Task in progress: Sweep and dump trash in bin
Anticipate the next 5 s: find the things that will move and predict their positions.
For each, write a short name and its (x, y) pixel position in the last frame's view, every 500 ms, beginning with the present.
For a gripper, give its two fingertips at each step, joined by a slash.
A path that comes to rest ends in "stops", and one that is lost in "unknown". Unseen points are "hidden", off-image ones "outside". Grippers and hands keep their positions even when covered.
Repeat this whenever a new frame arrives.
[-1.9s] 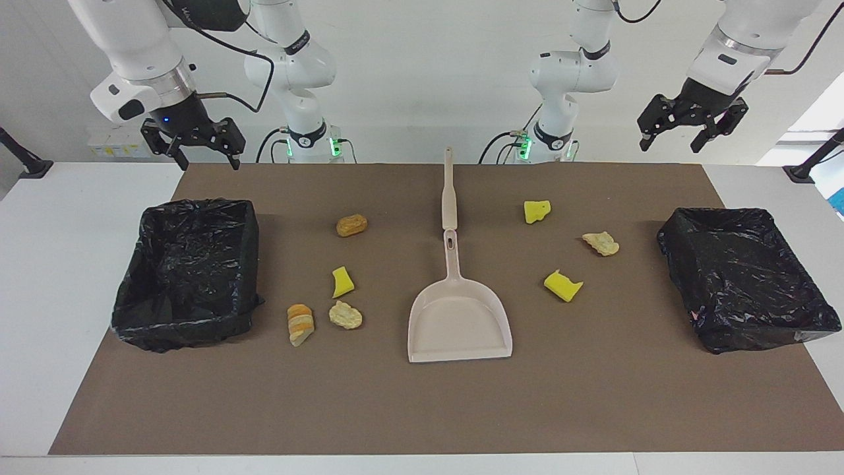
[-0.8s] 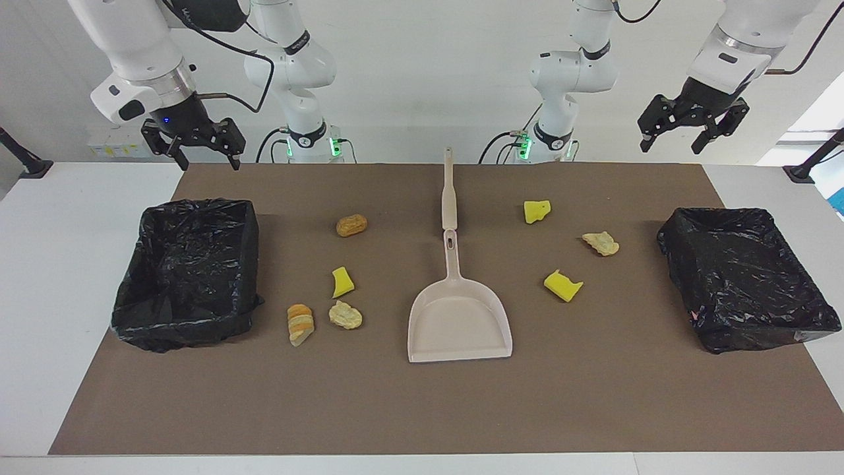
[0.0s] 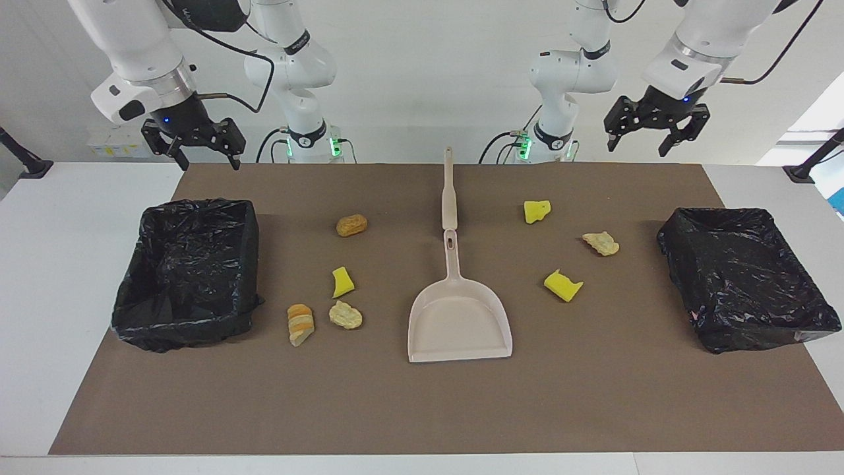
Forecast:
beige hand brush: (448, 194) (448, 194) (448, 194) (448, 194) (448, 194) (448, 194) (457, 195) (478, 195) (543, 195) (578, 209) (604, 221)
robot's left gripper: (613, 148)/(661, 152) (538, 152)/(581, 156) (484, 159)/(521, 163) (449, 162)/(482, 166) (435, 170)/(466, 173) (434, 172)/(463, 175) (443, 172)/(452, 172) (467, 160)/(476, 159) (515, 165)/(524, 160) (573, 182)/(580, 175) (579, 200)/(586, 193)
robot's right gripper: (188, 167)/(235, 167) (188, 167)/(235, 167) (188, 167)/(235, 167) (188, 167)/(235, 167) (188, 167)/(235, 167) (188, 167)/(235, 167) (188, 167)/(235, 167) (188, 167)/(235, 167) (188, 167)/(235, 167) (188, 167)/(236, 167) (217, 179)/(266, 174)

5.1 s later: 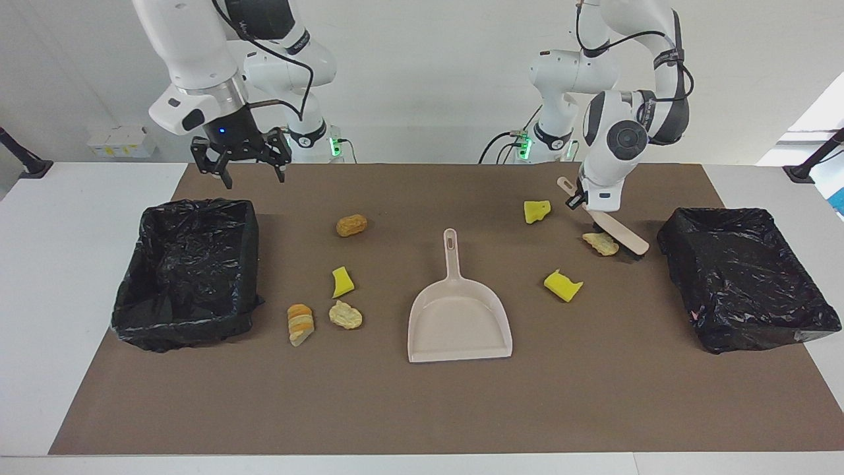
beige hand brush: (609, 223) (596, 235) (575, 211) (553, 188) (542, 194) (559, 213) (579, 237) (585, 250) (581, 256) (565, 259) (533, 256)
beige dustpan: (459, 310) (459, 310) (459, 310) (459, 310) (459, 310) (458, 311) (451, 311) (429, 301) (412, 275) (411, 266) (414, 259)
yellow sponge piece: (537, 211) (537, 211) (537, 211) (536, 211) (537, 215) (548, 229) (562, 252) (561, 258) (558, 261) (549, 260) (526, 254)
yellow sponge piece: (563, 285) (563, 285) (563, 285) (563, 285) (563, 285) (563, 285) (562, 285) (556, 287) (542, 287) (520, 283) (484, 276)
bread piece: (601, 243) (589, 260) (588, 261) (588, 261) (588, 261) (589, 263) (590, 269) (586, 279) (573, 285) (550, 287) (514, 282)
robot's left gripper: (577, 204)/(583, 198) (564, 218)/(571, 212) (543, 182)/(550, 176) (518, 166)/(523, 160) (506, 179)/(510, 172) (526, 207)/(529, 199) (546, 226)/(549, 219) (556, 228)/(563, 222) (559, 229)/(567, 225) (556, 228)/(565, 228) (528, 224)/(537, 225)
robot's right gripper: (231, 185)/(279, 180) (306, 217)/(351, 211) (377, 241)/(419, 236) (423, 249)/(462, 246) (435, 264)/(466, 262) (437, 259)/(456, 257) (437, 258)/(449, 257) (381, 241)/(393, 236) (356, 236)/(364, 226) (357, 245)/(362, 235) (355, 251)/(356, 240)

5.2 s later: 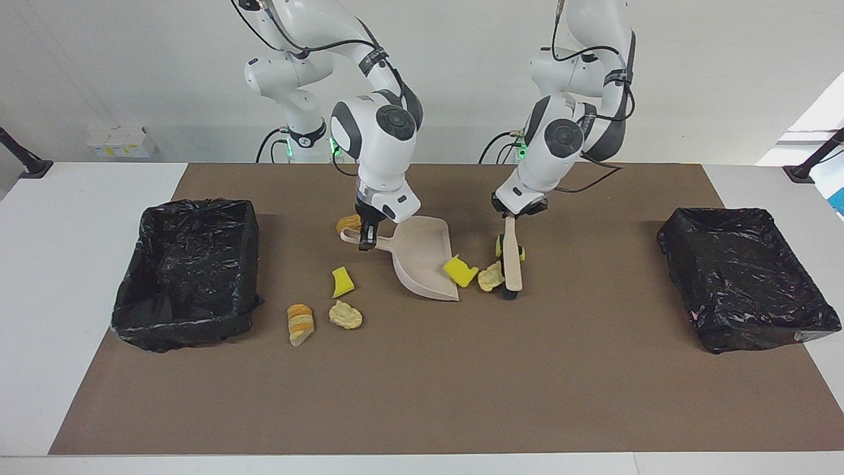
beige hand brush: (510, 251) (471, 240) (446, 243) (437, 261) (437, 284) (429, 301) (425, 300) (469, 259) (481, 223) (484, 193) (484, 191)
beige dustpan: (418, 256) (418, 256) (418, 257) (416, 258) (415, 260) (415, 262) (413, 263) (392, 266) (332, 270) (261, 271) (176, 251)
yellow sponge piece: (509, 248) (454, 240) (426, 244) (417, 260) (416, 278) (418, 282) (414, 283) (391, 291) (323, 297) (245, 300) (161, 275)
yellow sponge piece: (460, 270) (428, 260) (410, 258) (408, 261) (408, 265) (407, 267) (406, 269) (388, 271) (325, 275) (252, 276) (169, 254)
bread piece: (491, 276) (455, 272) (437, 276) (435, 278) (438, 279) (437, 280) (435, 283) (416, 288) (351, 295) (275, 299) (192, 278)
robot's left gripper: (506, 217)/(515, 218) (458, 206)/(467, 206) (426, 208)/(435, 208) (420, 225)/(429, 226) (416, 252)/(426, 252) (410, 262)/(420, 262) (405, 260)/(415, 260) (451, 223)/(460, 222) (471, 178)/(480, 177) (473, 162)/(482, 161) (473, 164)/(482, 163)
robot's right gripper: (363, 250)/(364, 239) (362, 252)/(363, 242) (362, 253)/(362, 243) (360, 256)/(360, 245) (358, 258)/(358, 248) (357, 259)/(358, 249) (356, 260)/(356, 249) (334, 270)/(335, 259) (282, 274)/(284, 262) (183, 272)/(189, 260) (84, 240)/(91, 228)

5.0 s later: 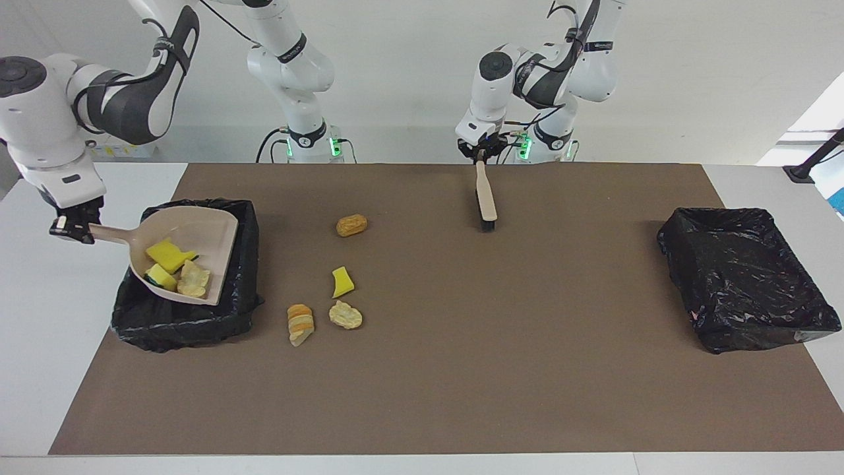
beige dustpan: (178, 252) (150, 238) (145, 230) (138, 229) (138, 224) (171, 221) (239, 236) (300, 256) (364, 276) (437, 308) (487, 334)
yellow sponge piece: (162, 276) (146, 268) (153, 264) (177, 270) (192, 276) stops
yellow sponge piece: (170, 255) (156, 241) (154, 235) (179, 241) (195, 248) stops
bread piece: (194, 278) (177, 269) (179, 264) (204, 269) (222, 272) stops
robot's left gripper: (473, 163)/(482, 163) (473, 164)/(483, 164) (467, 167)/(495, 166) (472, 194)/(506, 193) (529, 206)/(570, 205) (612, 170)/(657, 170) (634, 154)/(681, 155) (637, 148)/(684, 149) (647, 149)/(694, 149) (649, 149)/(695, 149) (656, 149)/(702, 149)
robot's right gripper: (90, 243)/(96, 231) (64, 222)/(69, 210) (62, 213)/(66, 200) (57, 211)/(59, 198) (51, 203)/(54, 190) (84, 194)/(89, 182) (161, 206)/(171, 197) (245, 201)/(258, 194) (329, 206)/(343, 202) (418, 246)/(431, 244) (478, 275)/(490, 275)

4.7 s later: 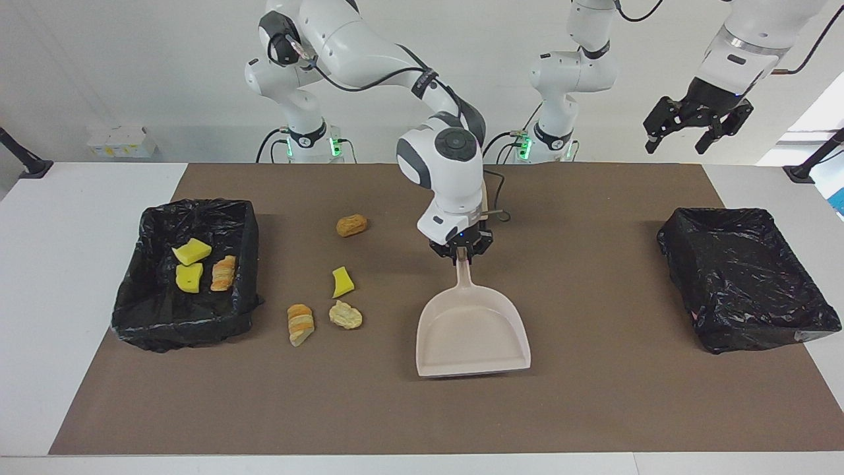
beige dustpan: (471, 326) (499, 339) stops
robot's left gripper: (654, 149)/(700, 149) (655, 149)/(702, 149) (659, 149)/(705, 148) (656, 151)/(703, 150) (630, 186)/(678, 187) (575, 216)/(620, 220) (515, 251)/(557, 252) (489, 278)/(528, 278) (479, 287)/(517, 287) (484, 290)/(510, 291) (495, 293)/(508, 293)
robot's right gripper: (455, 263)/(468, 262) (488, 278)/(502, 278) (453, 258)/(493, 256) (352, 255)/(397, 247) (281, 258)/(329, 249) (198, 225)/(253, 221) (180, 199)/(232, 200) (193, 186)/(241, 189) stops

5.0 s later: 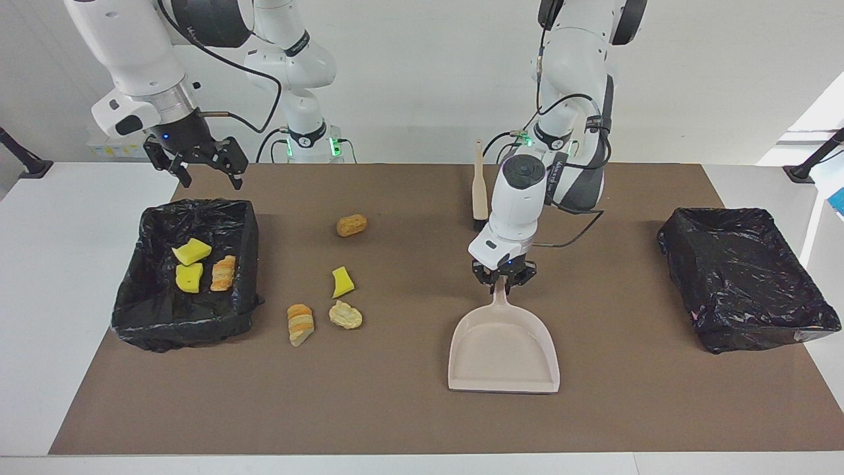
beige hand brush: (480, 191) (480, 191) (480, 191) (480, 191) (480, 191) (480, 191) (480, 191) (480, 191) (472, 188) (439, 186) (387, 197)
beige dustpan: (502, 343) (506, 327) (509, 306) (508, 290) (502, 286) (499, 290) (493, 285) (487, 281) stops
robot's left gripper: (494, 292)/(507, 293) (514, 271)/(527, 274) (545, 262)/(556, 270) (550, 251)/(558, 261) (543, 261)/(549, 271) (544, 265)/(548, 276) (539, 266)/(542, 276) (532, 267)/(534, 277) stops
robot's right gripper: (190, 184)/(237, 186) (223, 189)/(269, 188) (311, 197)/(351, 188) (381, 189)/(418, 182) (435, 182)/(469, 180) (460, 172)/(491, 174) (466, 168)/(493, 169) (468, 172)/(486, 173) (471, 171)/(479, 171) (440, 160)/(448, 162) (397, 173)/(404, 178)

